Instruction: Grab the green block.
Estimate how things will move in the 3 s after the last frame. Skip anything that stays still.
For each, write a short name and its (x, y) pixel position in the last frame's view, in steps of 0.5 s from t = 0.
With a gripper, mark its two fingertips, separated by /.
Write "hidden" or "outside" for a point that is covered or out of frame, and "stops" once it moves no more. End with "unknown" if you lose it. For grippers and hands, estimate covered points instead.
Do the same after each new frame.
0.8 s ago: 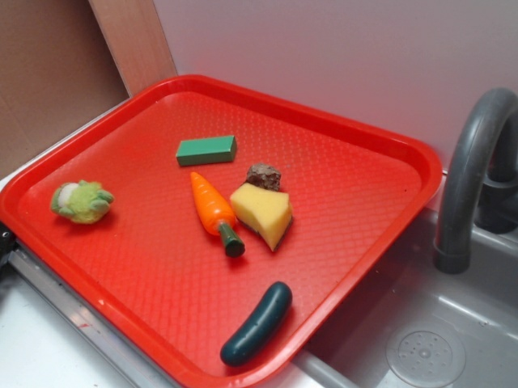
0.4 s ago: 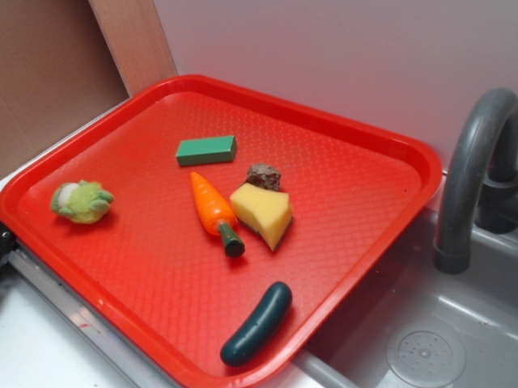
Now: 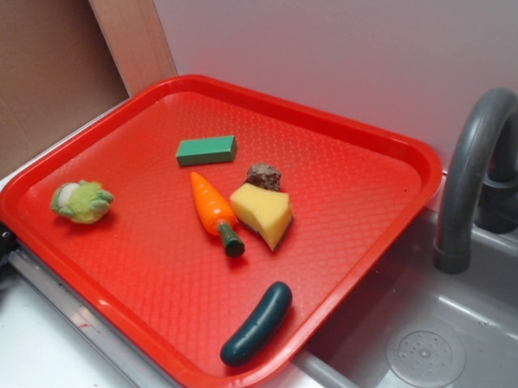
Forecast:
green block: (206, 150) (206, 150) (206, 150) (206, 150) (208, 149) (204, 148) (181, 154)
robot's right gripper: outside (24, 3)/(24, 27) (92, 39)/(86, 69) (150, 106)/(144, 133) (188, 135)/(183, 161) (194, 139)/(191, 160) (132, 105)/(139, 124)

